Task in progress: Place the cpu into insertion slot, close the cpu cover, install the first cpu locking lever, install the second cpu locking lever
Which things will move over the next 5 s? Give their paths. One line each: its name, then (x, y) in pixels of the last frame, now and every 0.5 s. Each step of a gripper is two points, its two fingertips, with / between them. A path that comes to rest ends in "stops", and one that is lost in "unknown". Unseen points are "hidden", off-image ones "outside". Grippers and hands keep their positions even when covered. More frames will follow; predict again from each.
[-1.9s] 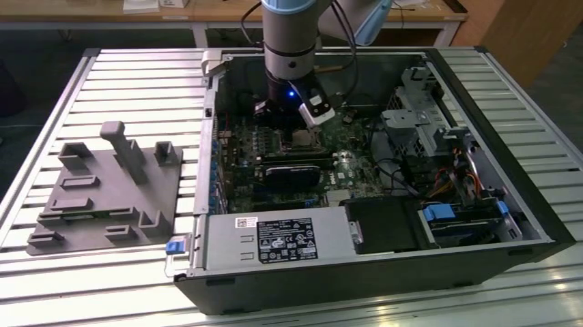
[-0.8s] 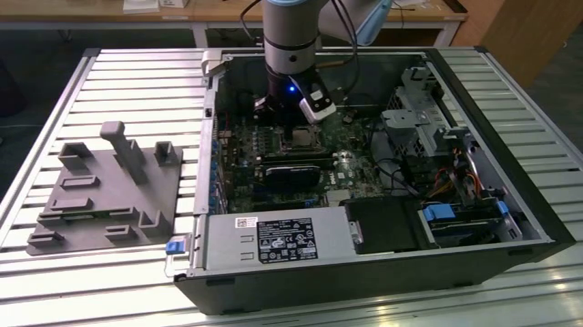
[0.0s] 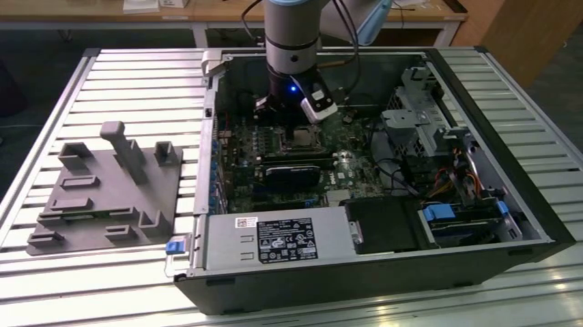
gripper: (290, 140)/(290, 140) (295, 140)/(295, 140) (300, 139)/(299, 139) (300, 139)/(300, 139) (300, 136)/(300, 136) (301, 133)/(301, 133) stops

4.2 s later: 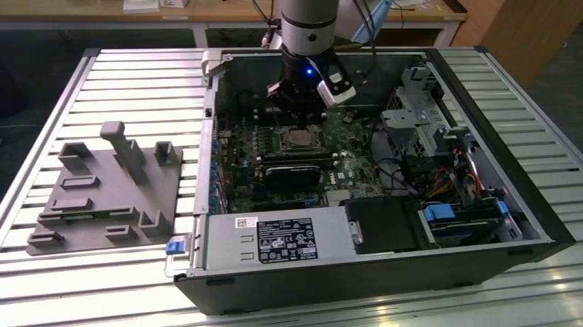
gripper: (301, 130)/(301, 130) (301, 130)/(300, 130) (296, 130)/(296, 130) (291, 130)/(291, 130) (285, 131)/(285, 131) (278, 131)/(278, 131) (274, 131)/(274, 131) (271, 129)/(271, 129) (269, 125)/(268, 125) (267, 120)/(267, 120) (266, 115)/(266, 115)

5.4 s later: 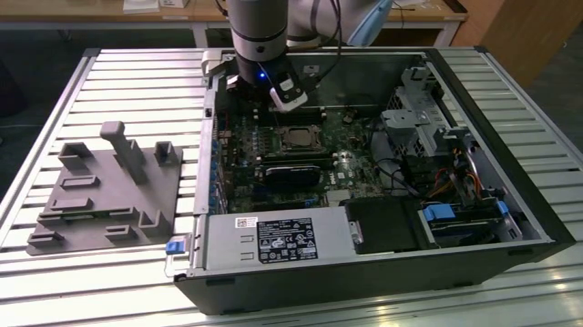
metal cpu locking lever: (275, 115) (275, 115) (277, 116) (282, 117) (287, 118) (291, 119) stops
gripper: (266, 114)/(266, 114) (266, 114)/(266, 114) (270, 114)/(270, 114) (277, 114)/(277, 114) (285, 113)/(285, 113) (288, 113)/(288, 113) (288, 113)/(288, 113) (291, 114)/(291, 114) (293, 117)/(293, 117) stops

